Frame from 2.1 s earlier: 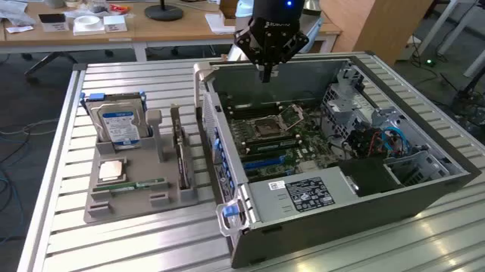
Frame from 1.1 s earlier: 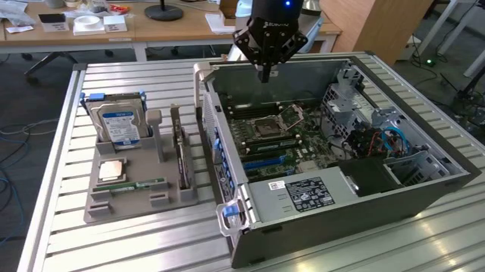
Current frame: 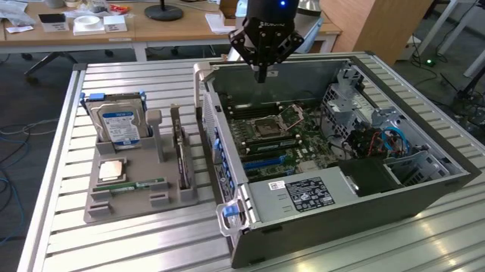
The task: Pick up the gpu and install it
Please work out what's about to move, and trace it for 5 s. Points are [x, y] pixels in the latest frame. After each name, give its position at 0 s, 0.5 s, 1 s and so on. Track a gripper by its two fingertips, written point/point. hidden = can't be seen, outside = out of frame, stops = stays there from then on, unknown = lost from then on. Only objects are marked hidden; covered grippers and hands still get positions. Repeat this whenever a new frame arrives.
gripper: [258, 82]/[258, 82] [257, 82]/[257, 82] [256, 82]/[256, 82] [255, 82]/[255, 82] [255, 82]/[255, 82] [254, 82]/[254, 82] [253, 82]/[253, 82] [252, 82]/[251, 82] [249, 82]/[249, 82] [247, 83]/[247, 83] [245, 83]/[244, 83]

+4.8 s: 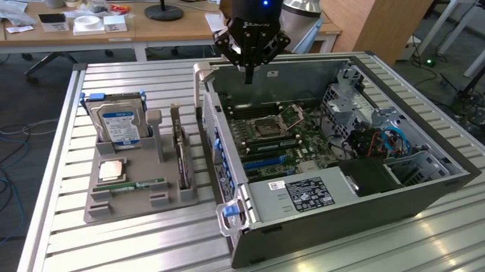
gripper: [246, 83]/[245, 83] [243, 83]/[243, 83] [241, 83]/[240, 83] [238, 83]/[238, 83] [236, 84]/[236, 84] [233, 84]/[233, 84] [231, 84]/[230, 84] [227, 84]/[227, 84] [224, 85]/[223, 85] [220, 85]/[220, 85] [217, 85]/[217, 85]

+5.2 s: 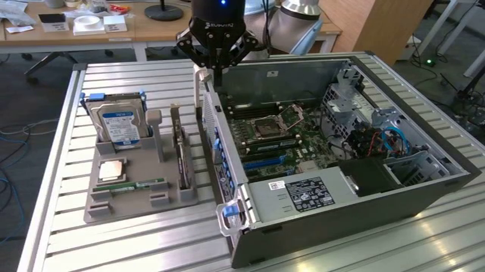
gripper: [216, 85]/[216, 85] [213, 86]/[213, 86] [210, 86]/[210, 86] [207, 86]/[207, 86] [203, 86]/[202, 87] [198, 87]/[198, 87] [193, 87]/[193, 87] [189, 88]/[189, 88] [184, 88]/[184, 88] [180, 89]/[180, 89] [173, 89]/[172, 89]

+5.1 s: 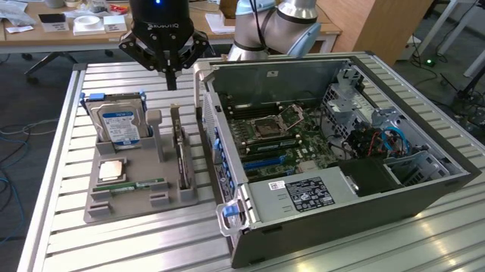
gripper: [173, 89]/[172, 89] [173, 90]/[172, 90] [173, 91]/[173, 91] [173, 92]/[173, 92] [173, 94]/[173, 94] [173, 94]/[173, 94] [173, 95]/[173, 95] [174, 97]/[173, 97] [174, 100]/[173, 100] stops

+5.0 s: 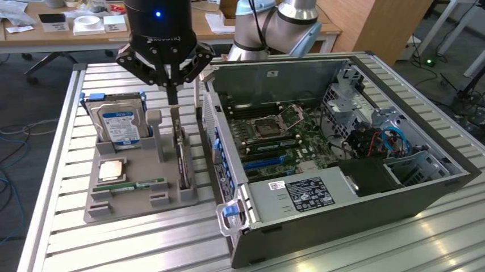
gripper: [174, 104]/[173, 104] [172, 104]/[172, 104] [171, 104]/[171, 104] [171, 104]/[171, 104] [171, 105]/[171, 105] [171, 105]/[171, 105] [171, 105]/[171, 105] [171, 105]/[171, 105] [177, 104]/[165, 105] [181, 104]/[161, 105] [181, 105]/[161, 107]

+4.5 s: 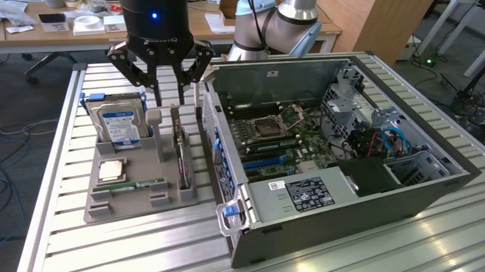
gripper: [181, 104]/[161, 105] [181, 105]/[161, 107] [181, 107]/[162, 109] [181, 108]/[162, 109] [182, 111]/[162, 112] [182, 114]/[163, 115] [182, 116]/[163, 118] [182, 118]/[164, 120] [183, 121]/[164, 123] stops

